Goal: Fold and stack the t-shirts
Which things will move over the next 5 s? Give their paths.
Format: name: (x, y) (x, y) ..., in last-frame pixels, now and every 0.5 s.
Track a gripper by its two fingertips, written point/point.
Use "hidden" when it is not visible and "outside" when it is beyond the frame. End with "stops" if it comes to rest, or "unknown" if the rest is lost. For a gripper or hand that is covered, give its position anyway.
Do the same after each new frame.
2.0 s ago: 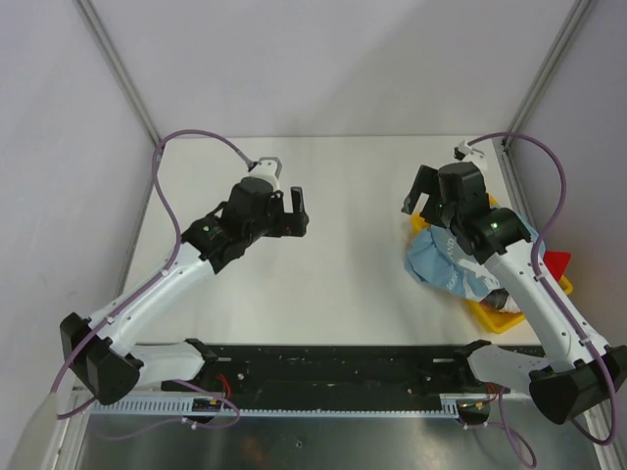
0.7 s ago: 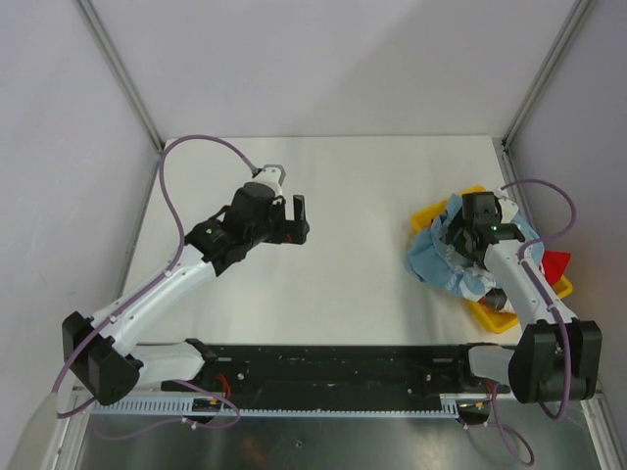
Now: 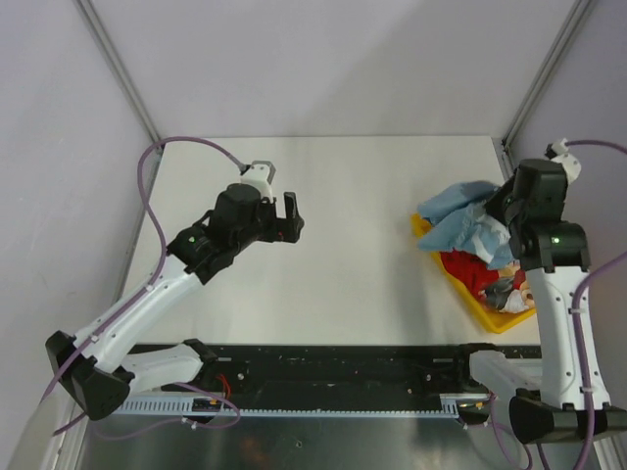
light blue t-shirt: (466, 223) (400, 179) (310, 205) (299, 207) (294, 204) (294, 204) (294, 204) (300, 196) (306, 183) (325, 173) (341, 178)
robot's left gripper: (268, 217)/(302, 221) (257, 211)/(292, 214) (241, 212)/(278, 213) (228, 231)/(259, 221) (210, 236)/(238, 221) (208, 242)/(235, 226) (206, 244)/(233, 228) (227, 251)/(250, 239) (261, 248)/(282, 240) (290, 232)/(308, 226) (297, 223)/(314, 218)
robot's right gripper: (493, 198)/(493, 198) (398, 123)/(398, 123) (330, 166)/(359, 172) (315, 222)/(334, 222) (265, 261)/(276, 257) (264, 256)/(276, 250) (273, 254)/(281, 250) (291, 191)/(291, 191) (297, 121)/(297, 121) (334, 103)/(334, 103) (350, 116)/(350, 116)

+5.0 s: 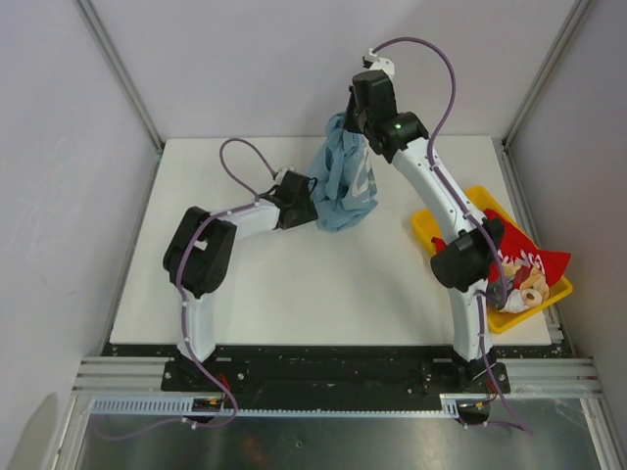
light blue t-shirt: (343, 178) (345, 181) (330, 186) (303, 174) (286, 133) (288, 157) (296, 192) stops
robot's left gripper: (298, 222)/(314, 217) (314, 215)/(314, 215) (279, 199)/(279, 199) (216, 161)/(216, 161) (185, 79)/(185, 79) (207, 231)/(216, 220) (205, 236)/(215, 223) (198, 210)/(207, 202) (192, 225)/(200, 219) (187, 225)/(193, 221) (191, 226)/(191, 226)
robot's right gripper: (351, 117)/(351, 117) (354, 124)/(354, 124) (383, 127)/(383, 127) (394, 121)/(394, 121) (366, 74)/(366, 74) (366, 201)/(380, 211) (353, 205)/(371, 211) (326, 190)/(344, 189) (323, 189)/(341, 187) (322, 192)/(340, 190) (316, 184)/(336, 181)

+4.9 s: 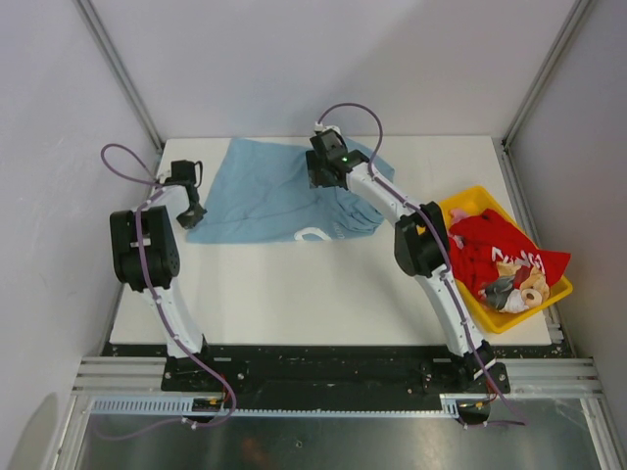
light blue t-shirt: (296, 192) (296, 192) (296, 192) (296, 192) (296, 192) (296, 192) (296, 192) (296, 192) (295, 193) (296, 203) (299, 211)
robot's left gripper: (191, 226)/(192, 226) (190, 225)/(190, 225) (188, 226)/(188, 226) (190, 228)/(190, 228) (189, 228)/(190, 227) (187, 229)/(191, 226) (188, 230)/(192, 227) (190, 228)/(190, 228) (186, 226)/(186, 226) (190, 242)/(190, 242) (190, 244)/(190, 244)
robot's right gripper: (316, 184)/(336, 181) (315, 184)/(333, 181) (316, 185)/(330, 183) (323, 186)/(327, 186) (328, 185)/(328, 185) (329, 176)/(329, 176) (331, 182)/(331, 182) (330, 184)/(330, 184) (347, 210)/(347, 210) (345, 277)/(345, 277) (356, 254)/(373, 258)

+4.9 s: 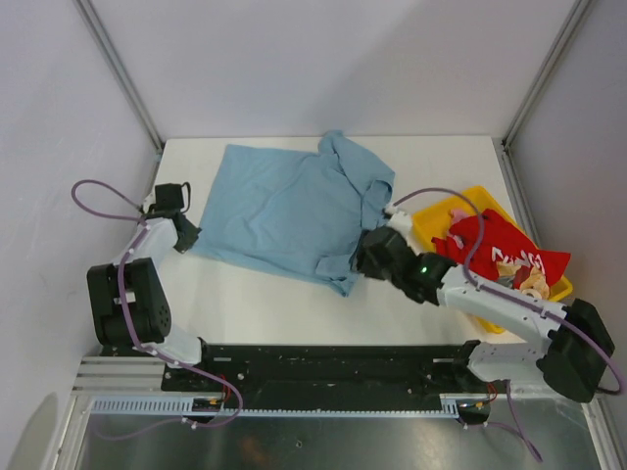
light blue t-shirt: (299, 211) (299, 211) (299, 211) (299, 211) (299, 211) (299, 211) (299, 211) (299, 211) (299, 211) (299, 211) (310, 216)
yellow plastic bin: (491, 258) (491, 258) (493, 257) (503, 252) stops
robot's right gripper: (352, 260)/(370, 264) (378, 244)/(392, 249) (404, 229)/(410, 232) (423, 207)/(429, 210) (397, 211)/(408, 214) (359, 259)/(373, 262) (350, 265)/(363, 268) (346, 269)/(358, 272) (345, 270)/(356, 273) (347, 271)/(352, 273) (391, 282)/(391, 282)

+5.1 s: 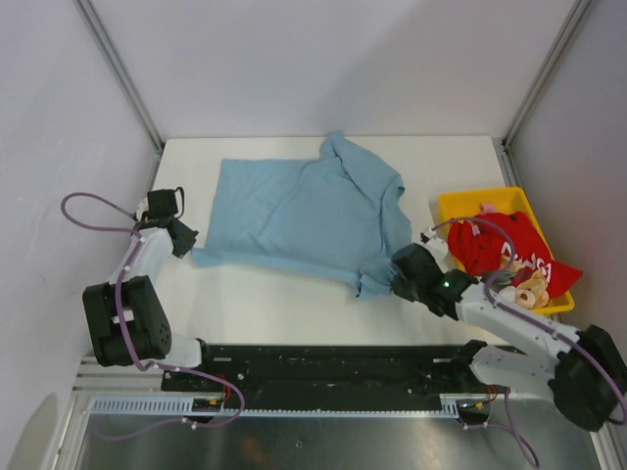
light blue t-shirt: (312, 216) (317, 229) (317, 230) (317, 230) (317, 230) (316, 225) (307, 212) (302, 198) (309, 127) (319, 133) (318, 217)
robot's left gripper: (188, 247)/(188, 247) (179, 252)/(179, 252) (179, 253)/(179, 253) (179, 253)/(179, 253) (179, 252)/(179, 252) (170, 235)/(170, 235) (135, 180)/(135, 180) (127, 119)/(127, 119) (141, 50)/(141, 50) (147, 117)/(147, 117) (184, 262)/(184, 262)
robot's right gripper: (395, 285)/(395, 285) (409, 310)/(418, 314) (407, 295)/(414, 300) (403, 283)/(412, 289) (400, 281)/(401, 282) (419, 229)/(419, 229) (452, 173)/(452, 173) (449, 110)/(449, 110) (433, 35)/(433, 35) (449, 103)/(449, 103) (412, 266)/(412, 266)

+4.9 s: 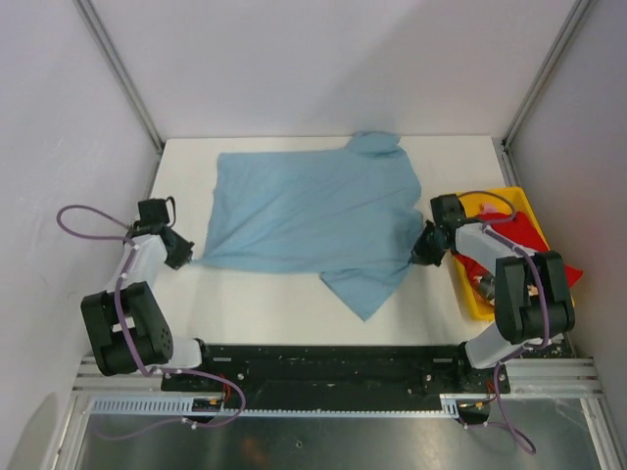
light blue t-shirt: (318, 216) (316, 223) (315, 229) stops
robot's left gripper: (187, 259)/(187, 259) (178, 270)/(178, 270) (183, 278)/(183, 278) (185, 274)/(185, 274) (185, 274)/(185, 274) (180, 290)/(189, 278) (184, 296)/(190, 287) (185, 292)/(189, 286) (188, 292)/(190, 289) (186, 284)/(186, 284) (188, 258)/(188, 258)
robot's right gripper: (411, 260)/(411, 260) (416, 273)/(416, 273) (409, 276)/(426, 284) (388, 320)/(401, 322) (387, 323)/(394, 324) (400, 315)/(400, 315) (401, 317)/(401, 317) (400, 317)/(400, 317) (401, 317)/(401, 317) (401, 300)/(401, 300) (408, 265)/(408, 265)

